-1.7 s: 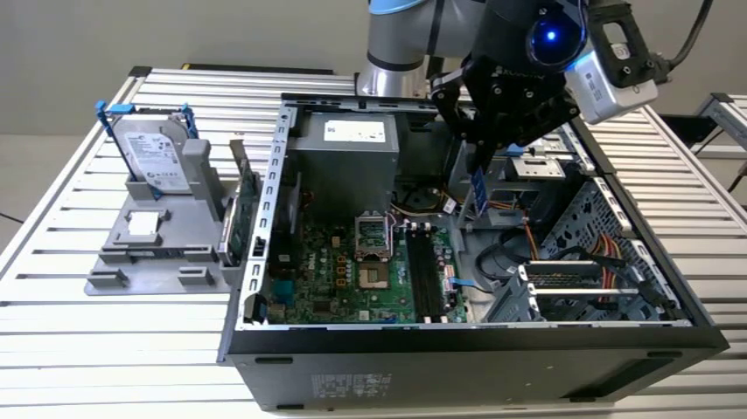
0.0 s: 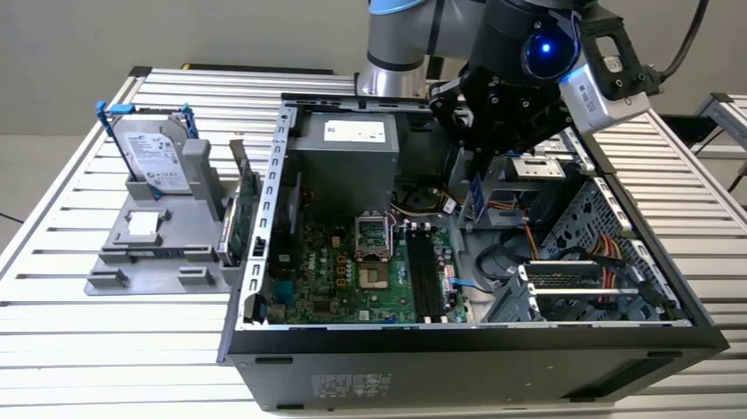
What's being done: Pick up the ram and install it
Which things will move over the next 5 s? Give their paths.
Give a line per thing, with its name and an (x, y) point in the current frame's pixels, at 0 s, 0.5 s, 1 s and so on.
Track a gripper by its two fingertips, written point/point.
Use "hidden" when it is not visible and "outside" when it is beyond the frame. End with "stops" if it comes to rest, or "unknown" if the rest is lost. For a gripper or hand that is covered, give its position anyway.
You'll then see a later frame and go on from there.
blue RAM stick: (476, 196) (475, 198) (474, 200) (474, 202) (474, 203) (473, 204) (473, 205) (473, 206) (472, 209) (471, 213) (469, 216)
gripper: (473, 175)/(473, 175) (472, 177)/(472, 177) (471, 179)/(471, 179) (471, 180)/(471, 180) (470, 180)/(470, 180) (470, 180)/(470, 180) (470, 181)/(470, 181) (469, 183)/(469, 183) (468, 187)/(468, 187) (466, 192)/(466, 192) (465, 195)/(465, 195)

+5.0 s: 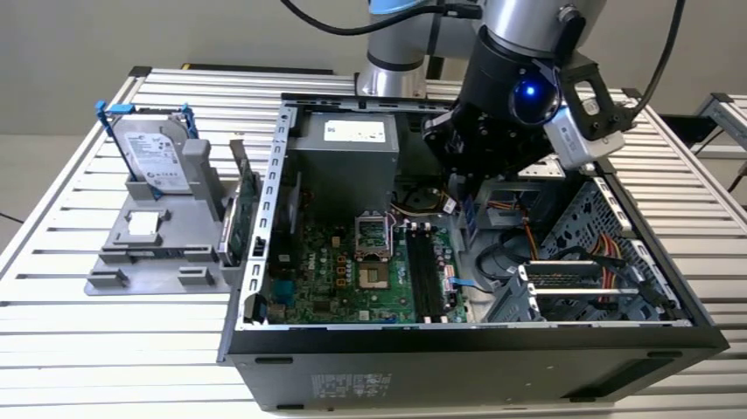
blue RAM stick: (469, 216) (468, 219) (467, 222) (465, 226) (464, 230) (462, 234) (460, 239) (459, 242) (457, 246) stops
gripper: (465, 195)/(465, 195) (464, 197)/(464, 197) (462, 201)/(462, 201) (461, 205)/(461, 205) (459, 209)/(459, 209) (458, 214)/(458, 214) (456, 218)/(456, 218) (455, 222)/(455, 222) (453, 226)/(453, 226) (452, 229)/(452, 229) (451, 232)/(451, 232)

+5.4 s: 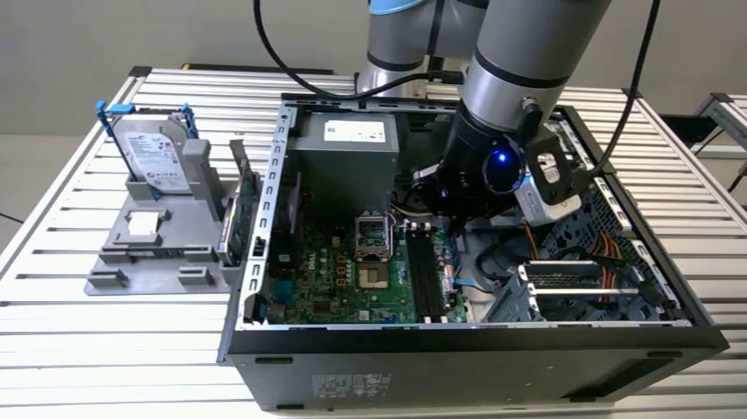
blue RAM stick: (454, 253) (454, 253) (453, 255) (452, 258) (449, 264) (449, 266) (449, 267) (449, 270) (449, 272) stops
gripper: (451, 232)/(451, 232) (451, 233)/(451, 233) (450, 235)/(450, 235) (449, 238)/(449, 238) (447, 243)/(447, 243) (447, 245)/(447, 245) (447, 247)/(447, 247) (447, 249)/(447, 249) (446, 252)/(446, 252) stops

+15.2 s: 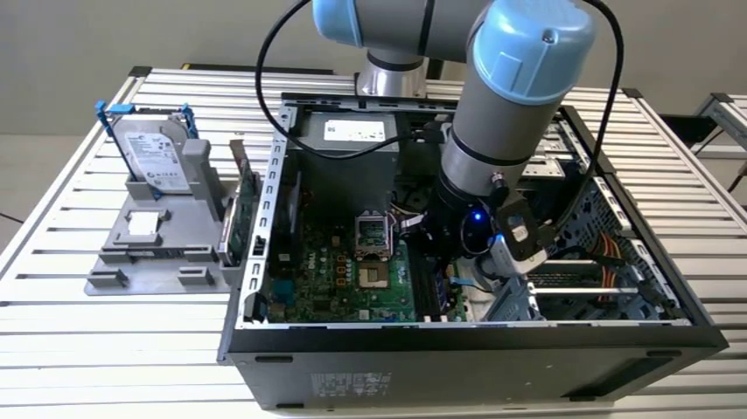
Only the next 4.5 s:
gripper: (437, 268)/(437, 268) (471, 264)/(407, 262) (471, 263)/(407, 261) (473, 258)/(408, 256) (475, 254)/(409, 251) (476, 250)/(410, 247) (441, 254)/(441, 254) stops

